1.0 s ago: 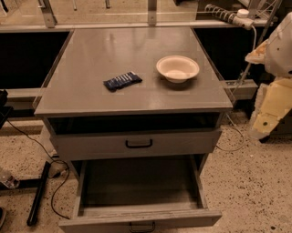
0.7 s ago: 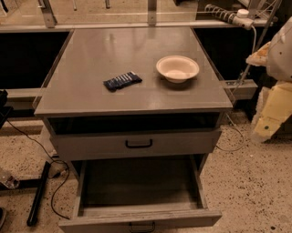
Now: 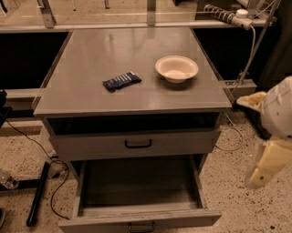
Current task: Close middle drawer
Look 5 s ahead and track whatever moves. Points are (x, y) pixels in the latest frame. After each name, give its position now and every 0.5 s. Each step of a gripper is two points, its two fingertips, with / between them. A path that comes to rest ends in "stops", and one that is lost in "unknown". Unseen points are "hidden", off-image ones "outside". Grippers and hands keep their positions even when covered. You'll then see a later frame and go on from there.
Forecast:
robot gripper: (238, 101)/(250, 185) (232, 144)/(237, 202) (229, 175)/(230, 200) (224, 193)/(225, 198) (217, 198)/(218, 203) (211, 207)/(213, 213) (207, 212)/(208, 218) (203, 216)/(204, 221) (199, 220)/(200, 225) (195, 223)/(196, 228) (191, 226)/(192, 231)

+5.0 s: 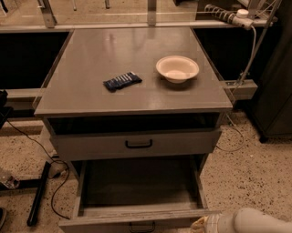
gray drawer with black handle: (140, 195) (140, 195) (140, 195) (140, 191) (139, 180) (139, 169) (139, 165) stops
robot gripper: (191, 226)/(192, 231) (186, 225)/(187, 230) (186, 225)/(187, 230) (185, 218)/(185, 229) (183, 199)/(181, 228) (178, 185)/(175, 216) (176, 179)/(175, 193) (178, 177)/(178, 182) (182, 182)/(182, 187) (183, 192)/(183, 196) (184, 191)/(184, 204)

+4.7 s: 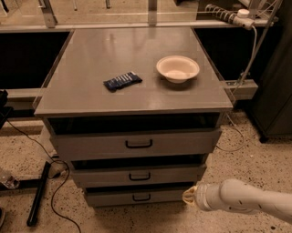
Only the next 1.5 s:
robot gripper: (183, 195)/(183, 199) (185, 188)/(184, 207) (187, 182)/(184, 214) (188, 178)/(185, 219)

